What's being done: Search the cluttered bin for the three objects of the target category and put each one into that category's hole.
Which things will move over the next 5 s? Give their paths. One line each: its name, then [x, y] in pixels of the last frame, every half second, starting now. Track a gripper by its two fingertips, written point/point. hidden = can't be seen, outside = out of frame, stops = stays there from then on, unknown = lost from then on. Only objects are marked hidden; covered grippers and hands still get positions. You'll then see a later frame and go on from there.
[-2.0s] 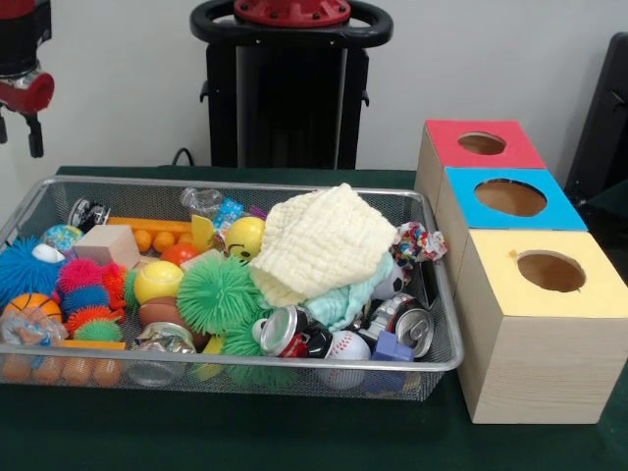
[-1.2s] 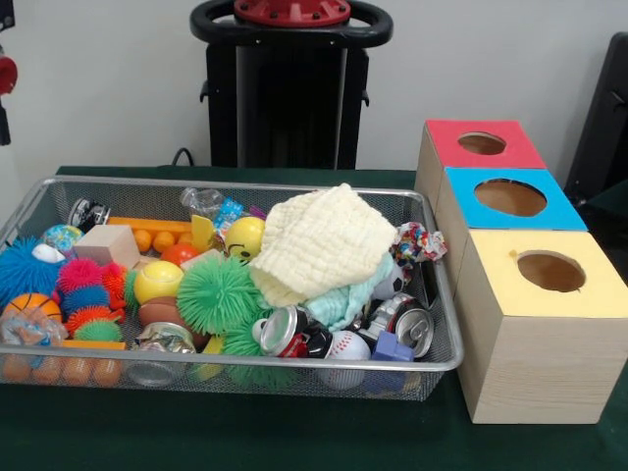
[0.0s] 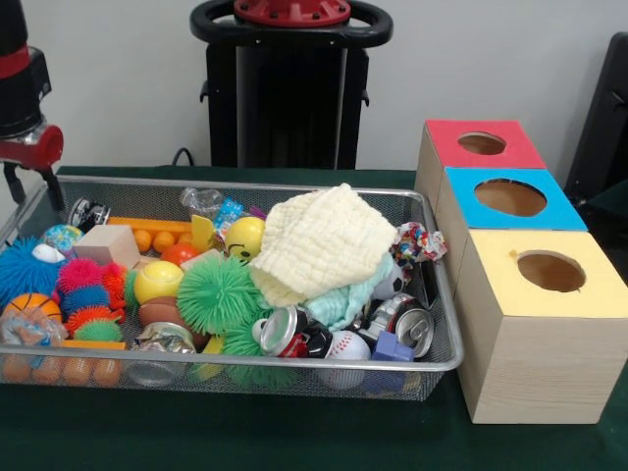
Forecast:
gripper: [51, 210]/[22, 205] [54, 230]/[26, 226] [54, 232]/[25, 228] [56, 233]/[27, 229] [55, 231]/[26, 226] [50, 226]/[19, 220] [53, 227]/[20, 221] [75, 233]/[40, 227] [79, 242]/[45, 237] [74, 252]/[40, 246] [77, 238]/[46, 232]

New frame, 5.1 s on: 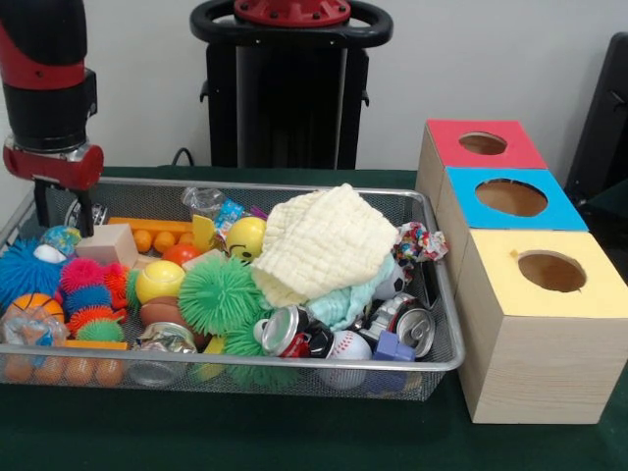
gripper: [77, 238]/[46, 232] [84, 231]/[54, 225] [76, 236]/[45, 230] [68, 239]/[38, 232] [61, 241]/[31, 234] [49, 252]/[16, 245] [48, 257]/[13, 250] [39, 295]/[5, 287] [45, 304]/[11, 297] [41, 302]/[7, 295] [44, 292]/[11, 285]

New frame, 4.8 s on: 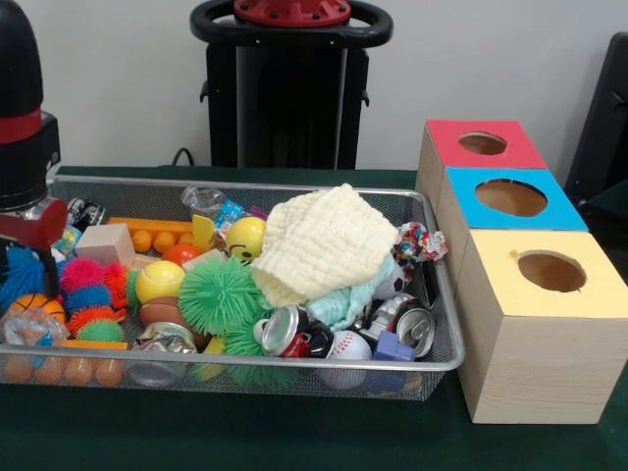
blue spiky ball with eyes: [24, 275] [30, 268] [25, 267] [25, 270] [40, 257] [85, 214] [114, 187] [147, 172] [178, 165] [184, 166] [177, 182]
gripper: [43, 294]/[9, 287] [55, 281]/[22, 274] [44, 275]/[13, 267] [20, 280]/[19, 280] [31, 276]/[31, 276] [80, 213]/[80, 213] [109, 179]/[109, 179] [144, 165]/[144, 165] [171, 160]/[171, 160] [179, 159]/[179, 159] [176, 174]/[176, 174]

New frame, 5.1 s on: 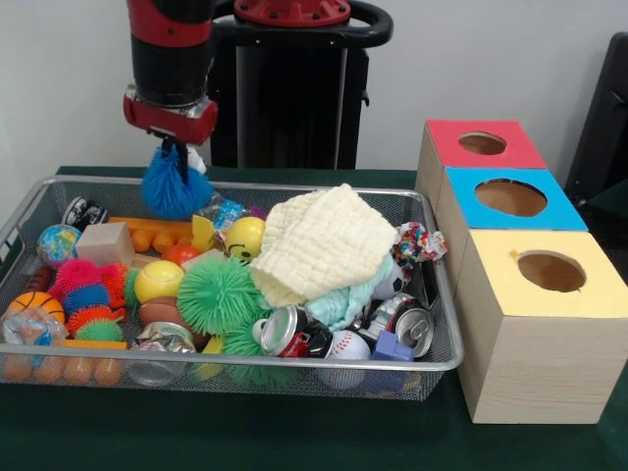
blue spiky ball with eyes: [177, 184] [159, 193] [159, 202] [157, 218] [137, 239] [143, 252] [191, 253] [204, 270] [209, 290] [225, 274] [212, 267]
gripper: [170, 179]/[170, 179] [147, 191]/[147, 191] [152, 198]/[152, 198] [155, 213]/[155, 213] [120, 241]/[120, 241] [135, 249]/[135, 249] [186, 247]/[186, 247] [203, 259]/[203, 259] [208, 290]/[208, 290] [242, 268]/[242, 268] [186, 261]/[186, 261]

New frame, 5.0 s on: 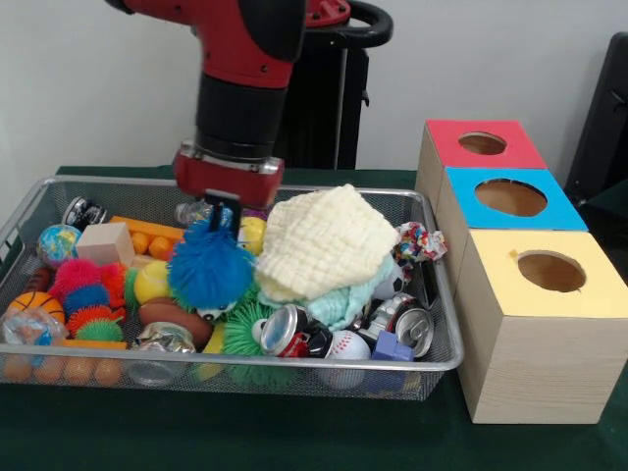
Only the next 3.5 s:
blue spiky ball with eyes: [212, 267] [106, 282] [92, 290] [108, 282] [150, 249] [214, 212] [242, 205] [237, 205]
gripper: [203, 258]/[203, 258] [70, 285]/[70, 285] [63, 312]/[63, 312] [78, 304]/[78, 304] [153, 247]/[153, 247] [215, 216]/[215, 216] [241, 205]/[241, 205] [230, 210]/[230, 210]

